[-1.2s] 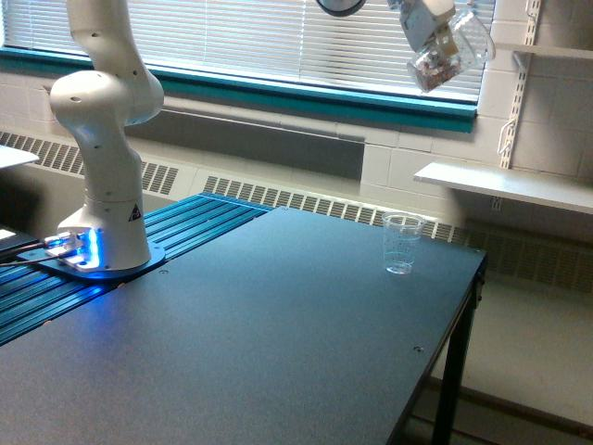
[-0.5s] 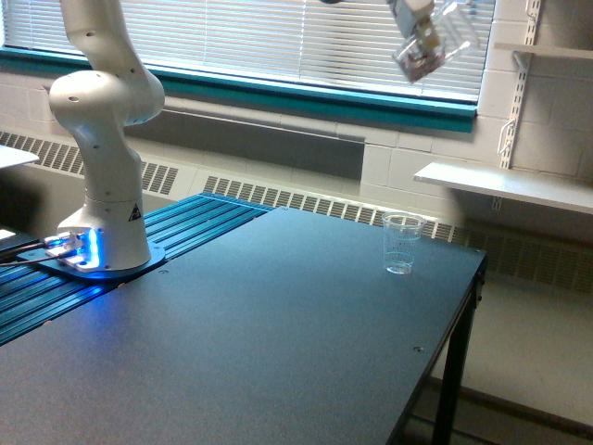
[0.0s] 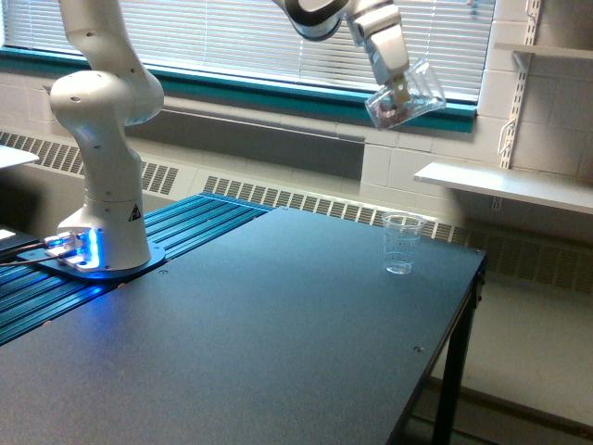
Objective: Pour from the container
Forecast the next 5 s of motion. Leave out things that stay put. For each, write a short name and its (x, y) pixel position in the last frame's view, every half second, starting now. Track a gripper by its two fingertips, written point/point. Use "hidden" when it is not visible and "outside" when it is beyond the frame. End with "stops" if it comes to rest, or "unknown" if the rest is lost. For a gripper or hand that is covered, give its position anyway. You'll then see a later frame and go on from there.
clear plastic cup: (406, 95) (390, 118) (381, 146) (374, 174) (371, 185) (373, 187) (372, 188) (367, 192) (367, 189) (370, 182) (369, 184)
small red and white pieces: (390, 108) (376, 129) (367, 155) (358, 181) (356, 190) (358, 191) (357, 191) (352, 194) (353, 191) (357, 184) (355, 184)
gripper: (403, 103)/(402, 103) (387, 125)/(386, 125) (371, 156)/(370, 156) (370, 179)/(369, 178) (365, 191)/(364, 190) (370, 189)/(370, 187) (366, 193)/(366, 191) (361, 196)/(361, 195) (360, 195)/(360, 193) (367, 184)/(367, 183) (365, 187)/(365, 186)

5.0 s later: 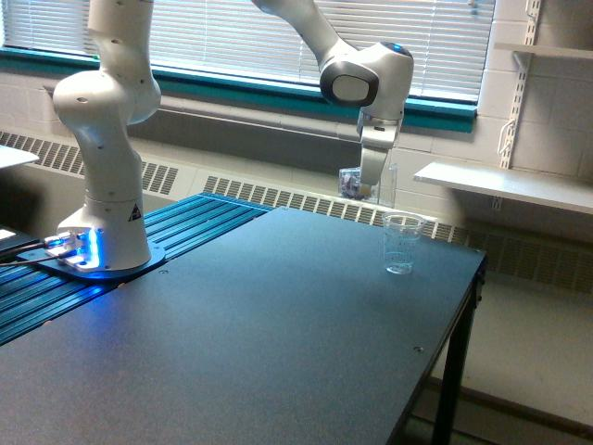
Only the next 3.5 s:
small red and white pieces: (355, 184) (355, 183) (356, 182) (356, 182) (358, 183) (364, 189) (388, 202) (408, 249)

